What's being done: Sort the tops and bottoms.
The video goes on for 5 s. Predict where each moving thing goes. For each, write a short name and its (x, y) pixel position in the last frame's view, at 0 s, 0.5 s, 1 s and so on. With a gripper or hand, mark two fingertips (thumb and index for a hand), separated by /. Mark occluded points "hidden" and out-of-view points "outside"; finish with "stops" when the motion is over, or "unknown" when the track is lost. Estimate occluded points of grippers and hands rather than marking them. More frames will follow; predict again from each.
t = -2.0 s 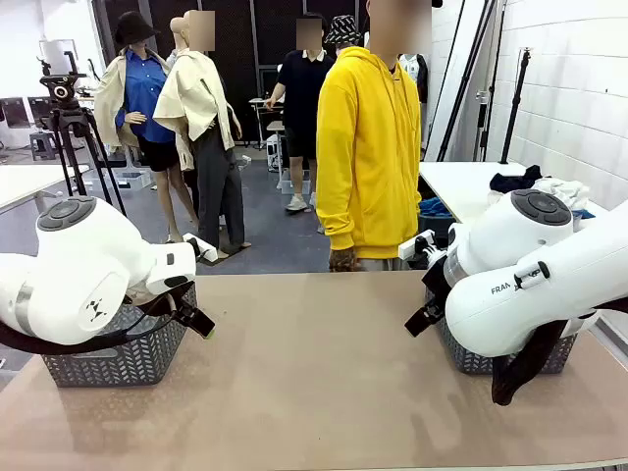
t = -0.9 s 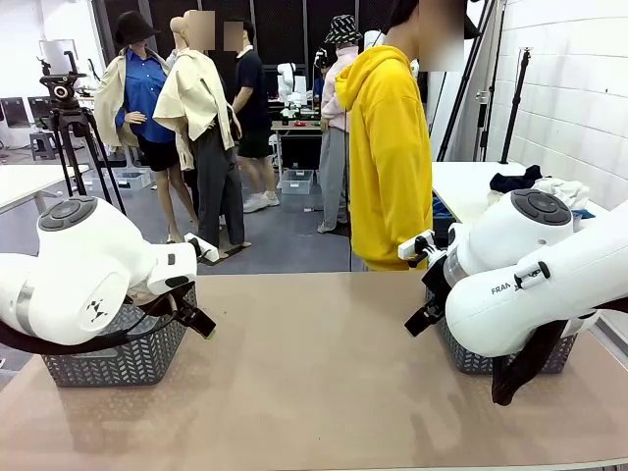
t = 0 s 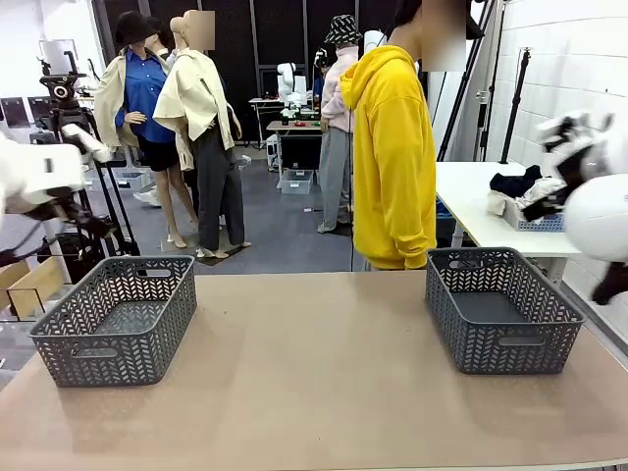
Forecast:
white perforated plastic basket: (537, 212) (537, 212) (537, 212) (537, 212) (530, 202) (486, 193) (400, 208) (332, 243) (320, 265) (315, 259) (310, 252)
white shirt: (543, 198) (543, 198) (543, 198) (543, 198) (538, 187) (491, 176) (390, 188) (317, 219) (302, 242) (297, 255) (295, 267)
navy garment: (516, 183) (516, 183) (516, 183) (516, 183) (511, 173) (478, 165) (417, 180) (360, 210) (347, 230) (342, 244) (340, 266)
dark teal garment: (561, 215) (561, 215) (561, 215) (561, 215) (555, 205) (501, 196) (389, 212) (310, 245) (293, 270) (284, 279) (276, 283)
light blue garment: hidden hidden hidden hidden hidden hidden hidden (336, 258) (335, 274) hidden hidden
hand on the left: outside outside outside (546, 210)/(548, 219) (545, 202)/(545, 213) (479, 189)/(479, 201) (350, 197)/(353, 212) (275, 219)/(270, 233) (262, 235)/(254, 249) (256, 235)/(254, 249) (250, 237)/(253, 251)
hand on the right: outside outside outside (498, 174)/(504, 181) (498, 169)/(504, 176) (470, 162)/(475, 171) (422, 175)/(428, 187) (382, 217)/(387, 232) (378, 235)/(378, 251) (374, 227)/(375, 250) (370, 225)/(373, 252)
robot's left gripper: (100, 235)/(62, 213) (8, 285)/outside (7, 303)/outside stops
robot's right gripper: (582, 202)/(538, 219) outside outside stops

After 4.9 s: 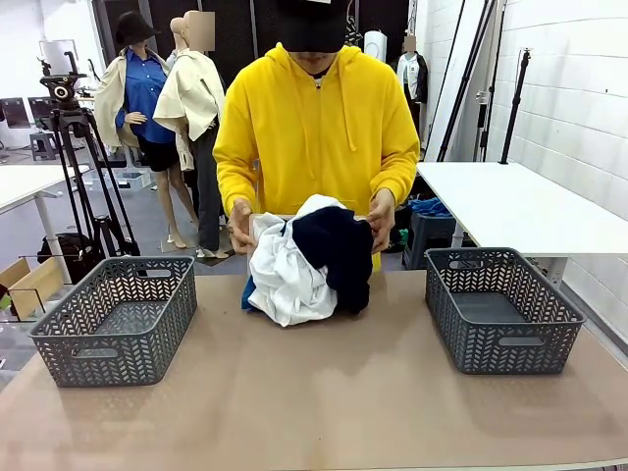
white perforated plastic basket: (309, 249) (311, 263) (309, 268) (303, 223) (300, 200) (299, 210) (302, 215) (327, 206) (394, 198) (488, 199) (520, 211)
white shirt: (293, 264) (301, 281) (312, 301) (304, 314) (295, 318) stops
navy garment: (338, 254) (347, 312) (352, 338) stops
dark teal garment: (275, 284) (279, 279) (281, 278) (283, 273) (285, 272) (285, 276) stops
hand on the left: (249, 232)/(254, 245) (253, 259)/(248, 273) (249, 287)/(238, 298) (238, 217)/(235, 238) (237, 173)/(235, 198) (242, 189)/(233, 207) (248, 200)/(236, 213) (274, 191)/(268, 207) (357, 189)/(349, 203) (493, 201)/(480, 211) (537, 211)/(543, 219)
hand on the right: (369, 218)/(372, 246) (375, 254)/(375, 274) (380, 269)/(384, 283) (376, 206)/(376, 237) (367, 170)/(366, 207) (359, 182)/(364, 205) (354, 188)/(364, 202) (369, 180)/(383, 192) (418, 176)/(433, 181) (476, 185)/(486, 181) (503, 195)/(514, 193)

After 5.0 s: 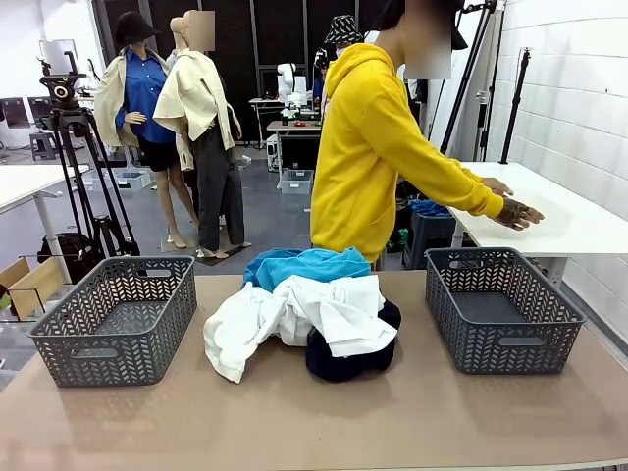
hand on the left: (537, 211)/(543, 219) (458, 222)/(452, 234) outside outside outside outside outside outside outside outside outside
hand on the right: (503, 195)/(514, 193) (474, 184)/(483, 175) outside outside outside outside outside outside outside outside outside
robot's left gripper: (4, 304)/outside (4, 304)/outside (4, 304)/outside (5, 303)/outside (55, 235)/(20, 218) (160, 233)/(142, 214) (224, 284)/(208, 265) (223, 280)/(207, 260) (239, 295)/(223, 278) (247, 313)/(230, 299) (248, 321)/(233, 309)

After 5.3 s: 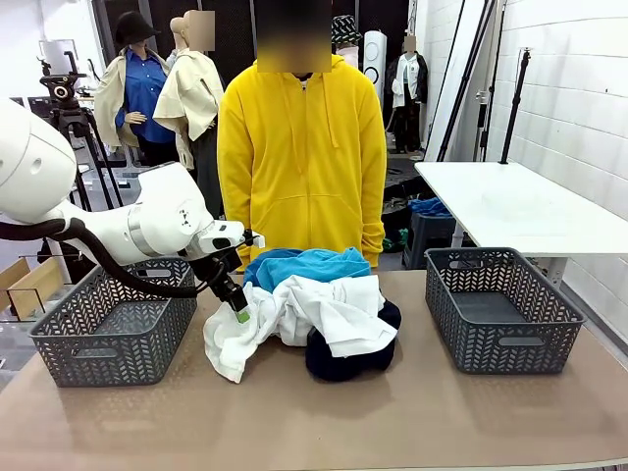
white shirt: (294, 319) (294, 319) (297, 305) (285, 266) (271, 218) (278, 190) (275, 188) stops
robot's left gripper: (246, 320)/(236, 312) (242, 318)/(241, 317) (246, 274)/(246, 274) (247, 159)/(246, 158) (256, 34)/(255, 33) outside outside outside stops

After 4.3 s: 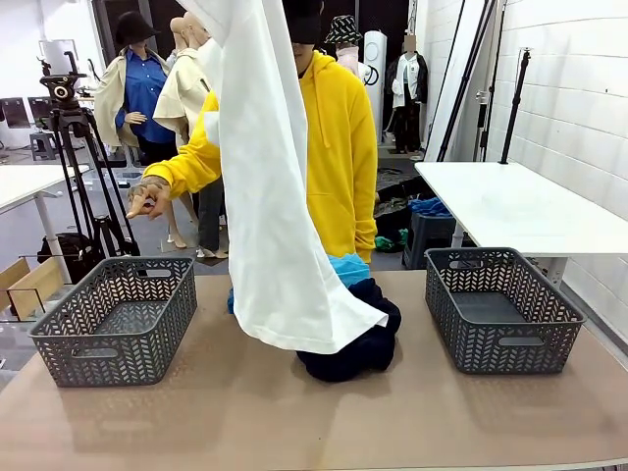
white shirt: (274, 189) (273, 189) (273, 188) (194, 172) (124, 156) (167, 160) (194, 172) (159, 206) (125, 239) (134, 265) (140, 284)
hand on the left: (151, 215)/(128, 217) (153, 216)/(132, 218) (155, 217)/(136, 220) outside outside outside (158, 208)/(144, 214) (163, 206)/(146, 211) (169, 204)/(148, 208) (165, 207)/(146, 209) (163, 208)/(144, 210)
robot's left gripper: outside outside outside outside outside outside outside outside (70, 77)/(68, 77) (100, 160)/(99, 160) (100, 158)/(99, 157)

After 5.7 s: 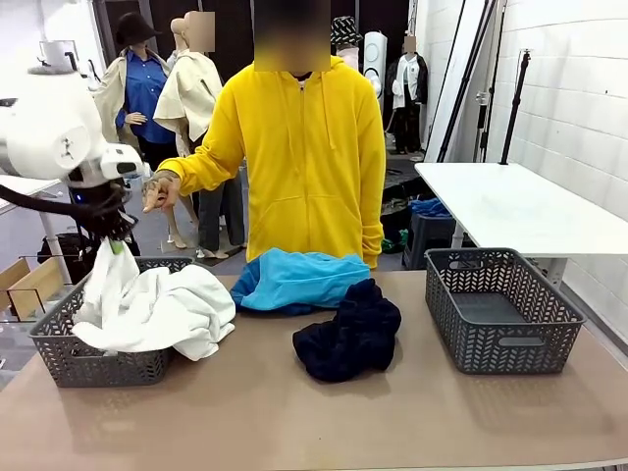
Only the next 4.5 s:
hand on the left: (163, 208)/(144, 211) (164, 207)/(144, 209) (165, 208)/(147, 211) (168, 208)/(150, 211) (167, 208)/(148, 210) (165, 207)/(146, 209) (164, 207)/(145, 209) (164, 207)/(144, 209) (190, 232)/(174, 236) (233, 272)/(224, 281)
robot's left gripper: (119, 254)/(118, 254) (122, 312)/(121, 312) (121, 321)/(118, 320) (127, 301)/(106, 297) (123, 265)/(85, 257) (77, 232)/(36, 225) (5, 224)/outside outside stops

